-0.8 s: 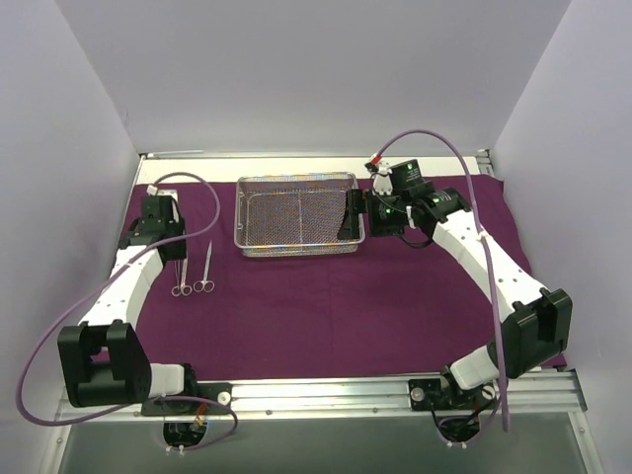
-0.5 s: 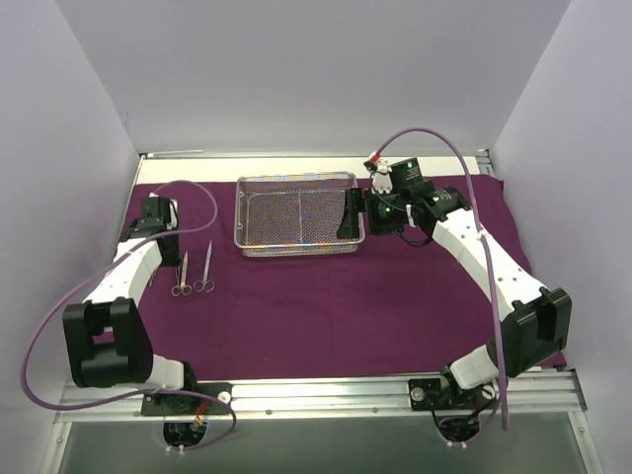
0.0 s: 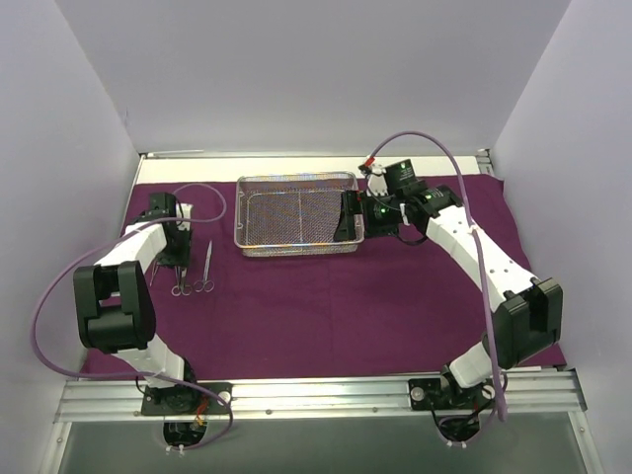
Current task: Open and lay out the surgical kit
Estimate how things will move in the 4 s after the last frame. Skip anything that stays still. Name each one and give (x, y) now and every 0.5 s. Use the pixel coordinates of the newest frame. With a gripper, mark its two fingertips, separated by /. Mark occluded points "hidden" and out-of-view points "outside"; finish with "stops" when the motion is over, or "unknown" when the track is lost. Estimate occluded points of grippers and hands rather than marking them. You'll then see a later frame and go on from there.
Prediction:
thin metal tweezers: (181, 272) (180, 273) (179, 274) (174, 273) (168, 273) (166, 273) (166, 273) (166, 273) hidden
left gripper: (177, 270)/(185, 270) (176, 274)/(183, 274) (175, 278)/(182, 278) (170, 279)/(177, 279) (164, 280)/(171, 280) (161, 282)/(168, 282) (158, 280)/(169, 280) (172, 258)/(193, 258) (226, 259)/(248, 251)
right gripper: (335, 240)/(345, 210) (332, 243)/(341, 213) (329, 247)/(337, 216) (330, 246)/(338, 215) (331, 244)/(339, 214) (331, 242)/(340, 212) (331, 241)/(340, 211) (331, 241)/(340, 211) (344, 250)/(356, 242)

